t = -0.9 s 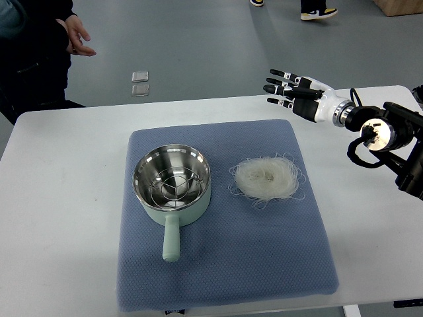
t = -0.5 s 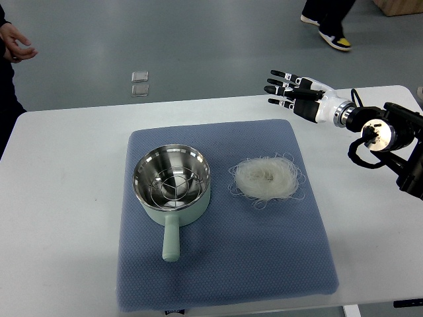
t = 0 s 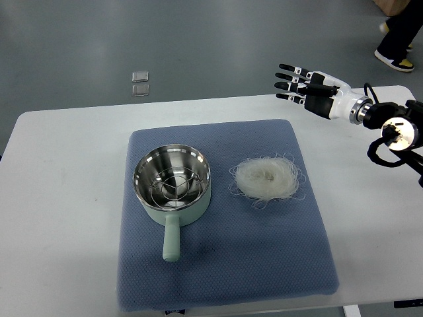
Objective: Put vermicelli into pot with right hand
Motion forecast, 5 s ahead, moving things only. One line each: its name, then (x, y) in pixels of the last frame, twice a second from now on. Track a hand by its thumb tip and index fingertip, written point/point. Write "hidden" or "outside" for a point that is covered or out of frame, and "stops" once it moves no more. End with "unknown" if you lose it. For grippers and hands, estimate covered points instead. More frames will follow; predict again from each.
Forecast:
white vermicelli bundle: (266, 178) (266, 178) (266, 178) (266, 178) (266, 178) (266, 179) (267, 180) (266, 177) (264, 154) (233, 100) (191, 128)
black and white robot hand: (291, 88)/(280, 66) (299, 102)/(281, 75) (268, 157)/(250, 112) (272, 184)/(243, 144) (271, 192)/(244, 153) (269, 195)/(249, 159) (266, 190)/(255, 159) (264, 186)/(254, 155) (262, 162)/(252, 133) (236, 110)/(226, 76) (198, 133)/(177, 97)

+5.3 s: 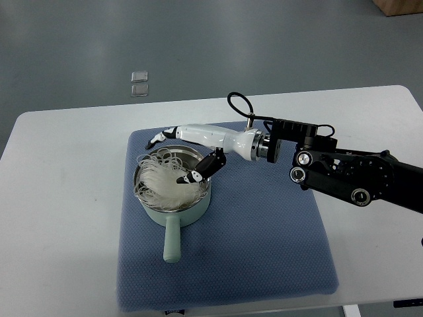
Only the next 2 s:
black and white robot hand: (177, 180)/(146, 147) (189, 137)/(165, 73) (224, 116)/(211, 70) (258, 95)/(257, 67) (279, 83)/(285, 65)

